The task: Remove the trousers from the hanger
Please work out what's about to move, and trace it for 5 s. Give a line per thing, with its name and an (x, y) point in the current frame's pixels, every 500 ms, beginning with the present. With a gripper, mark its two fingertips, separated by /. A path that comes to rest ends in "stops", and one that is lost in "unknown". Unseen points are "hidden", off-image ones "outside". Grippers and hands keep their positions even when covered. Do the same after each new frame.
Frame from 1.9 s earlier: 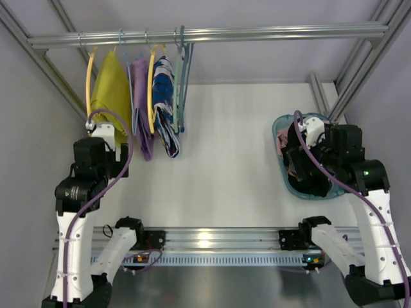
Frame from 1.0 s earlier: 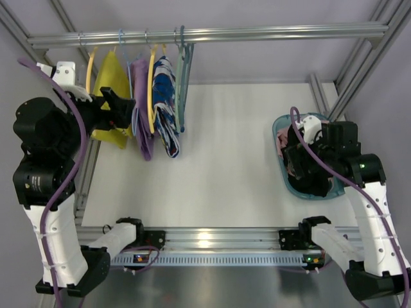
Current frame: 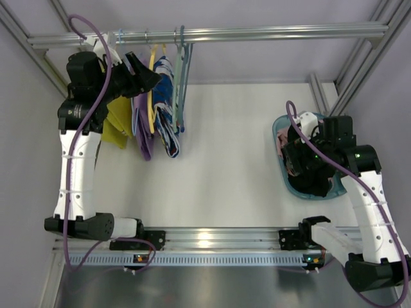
blue patterned trousers: (165, 106) (165, 106) (165, 108) (172, 110) (166, 111) (162, 110) (159, 115) (163, 139) (171, 167) (184, 183) (185, 170)
yellow hanger: (153, 87) (153, 87) (153, 87) (159, 87) (156, 87) (151, 89) (147, 101) (151, 136) (158, 169) (169, 183) (171, 165)
robot's left gripper: (145, 80)/(160, 77) (157, 82)/(168, 78) (161, 78)/(168, 74) (168, 77)/(170, 75) (169, 75)/(169, 74) (163, 68)/(163, 67) (159, 94)/(159, 93) (163, 143)/(163, 143) (170, 179)/(170, 179) (174, 200)/(174, 201) (174, 175)/(174, 175)
robot's right gripper: (288, 165)/(309, 152) (288, 163)/(309, 151) (288, 163)/(309, 151) (288, 163)/(310, 151) (288, 163)/(310, 150) (289, 163)/(310, 150) (289, 163)/(310, 150) (288, 158)/(310, 144) (286, 158)/(307, 144) (284, 158)/(305, 143) (281, 154)/(301, 140)

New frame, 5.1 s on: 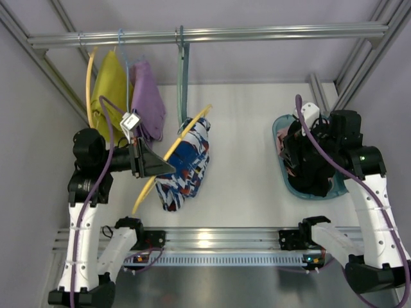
blue patterned trousers: (185, 164) (226, 154) (211, 134) (215, 134) (226, 138) (223, 136) (226, 136) (230, 135) (229, 134) (233, 131) (240, 130)
yellow hanger: (171, 157) (203, 143) (215, 120) (228, 113) (235, 114) (236, 112) (238, 111) (239, 110) (239, 108) (240, 107) (238, 111)
robot's left gripper: (176, 168)/(176, 169) (211, 150)/(211, 150) (224, 114)/(225, 113) (242, 107)/(244, 106) (248, 105)/(249, 104) (250, 104)/(252, 103) (251, 102)/(253, 101) (253, 101)/(254, 99) (253, 100)/(254, 99) (253, 97)/(254, 96) (247, 101)/(248, 100)
robot's right gripper: (280, 154)/(300, 139) (280, 148)/(301, 134) (282, 147)/(305, 132) (261, 147)/(277, 132) (241, 144)/(257, 126) (232, 140)/(248, 123) (234, 132)/(252, 119) (237, 128)/(252, 118) (235, 123)/(250, 114) (243, 113)/(244, 113) (254, 110)/(255, 110)

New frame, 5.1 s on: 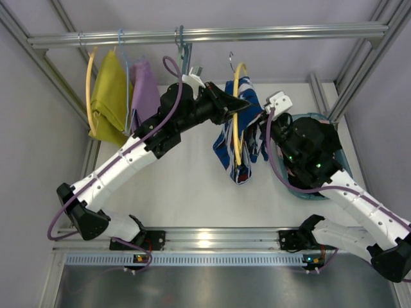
blue patterned trousers: (241, 130) (246, 123) (254, 112) (273, 96) (321, 96) (341, 127) (353, 101) (347, 114) (331, 131) (316, 142) (306, 153)
yellow hanger: (238, 112) (234, 121) (232, 124) (231, 128) (225, 138) (222, 142) (222, 142) (222, 139) (224, 133) (224, 130) (225, 127)
robot's left gripper: (246, 104)/(247, 103) (242, 116)/(243, 115) (244, 115)/(245, 114) (242, 124)/(243, 123) (239, 136)/(240, 135) (237, 143)/(238, 142) (237, 143)/(238, 142) (237, 143)/(238, 142) (238, 140)/(239, 140) stops
robot's right gripper: (256, 111)/(257, 110) (266, 104)/(266, 103) (277, 102)/(278, 102) (306, 76)/(307, 76) (388, 31)/(389, 31) outside outside outside (396, 59)/(397, 59) (362, 93)/(362, 94) (331, 129)/(331, 129)

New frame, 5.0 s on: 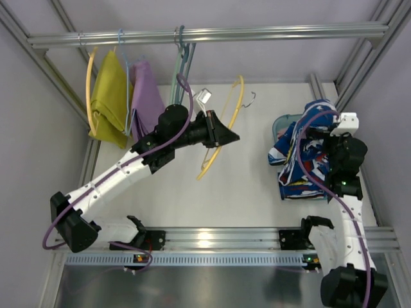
blue patterned trousers: (305, 154) (302, 158) (303, 163) (301, 168) (296, 177) stops
yellow hanger: (225, 126) (224, 125) (223, 123) (227, 120) (229, 119) (229, 119) (230, 118) (228, 118) (225, 116) (230, 118) (233, 118)
teal laundry basket: (312, 157) (312, 159) (311, 165) (310, 169) (306, 177) stops
robot's left gripper: (237, 137)/(238, 137) (235, 136)/(236, 137) (234, 136)/(235, 136) (239, 129)/(240, 129) (241, 128)/(242, 128) (241, 128)/(242, 128) (241, 128)/(242, 128) (240, 125)/(241, 124) (240, 117)/(242, 116) (244, 117)/(245, 116) (248, 116)/(249, 116)
robot's right gripper: (330, 131)/(330, 131) (319, 139)/(319, 139) (319, 152)/(319, 151) (314, 155)/(327, 144) (307, 165)/(325, 150) (300, 163)/(320, 147) (299, 167)/(317, 149) (291, 156)/(311, 140) (266, 128)/(277, 122) (233, 142)/(240, 140) (226, 139)/(228, 138)

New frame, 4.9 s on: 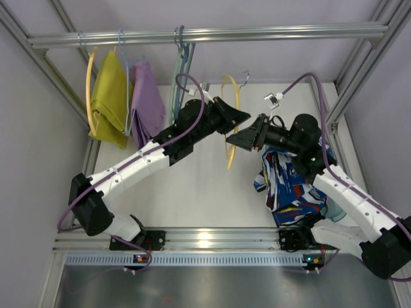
yellow hanger: (233, 119) (234, 116) (243, 113) (258, 104) (254, 86) (251, 70) (251, 62) (248, 66) (252, 70) (253, 71) (258, 71)
robot's left gripper: (248, 116)/(249, 115) (247, 117)/(250, 114) (227, 129)/(241, 124) (206, 121)/(220, 126) (199, 124)/(214, 131) (198, 123)/(214, 129) (198, 123)/(213, 129) (198, 124)/(213, 130) (198, 124)/(213, 130) (197, 123)/(212, 129) (195, 123)/(209, 128)
robot's right gripper: (226, 139)/(229, 137) (227, 139)/(228, 139) (238, 139)/(238, 139) (252, 142)/(253, 142) (249, 127)/(250, 126) (246, 111)/(246, 110) (241, 97)/(242, 97) (239, 98)/(240, 98) (243, 101)/(244, 101) (242, 100)/(242, 101) (239, 97)/(240, 97)

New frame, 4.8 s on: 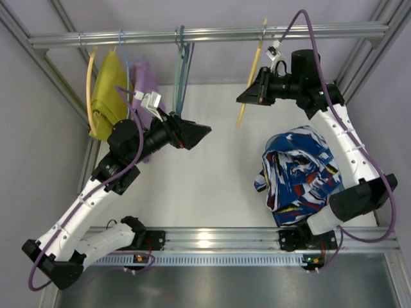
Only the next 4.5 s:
yellow hanger: (254, 71) (263, 71) (264, 65) (257, 59) (252, 55) (251, 67) (256, 79) (254, 83) stops
robot's left gripper: (195, 122)/(210, 128) (194, 124)/(209, 129) (195, 126)/(209, 131) (194, 126)/(208, 131) (193, 126)/(208, 132) (193, 126)/(207, 132) (189, 123)/(205, 129) (180, 118)/(199, 128) (172, 122)/(192, 137) (131, 139)/(156, 153)
robot's right gripper: (238, 99)/(239, 99) (241, 92)/(242, 92) (241, 99)/(242, 99) (237, 98)/(238, 98) (237, 97)/(237, 97) (234, 108)/(243, 105) (241, 108)/(253, 101) (254, 112)/(269, 107) (273, 111)/(291, 105) (279, 143)/(298, 132)

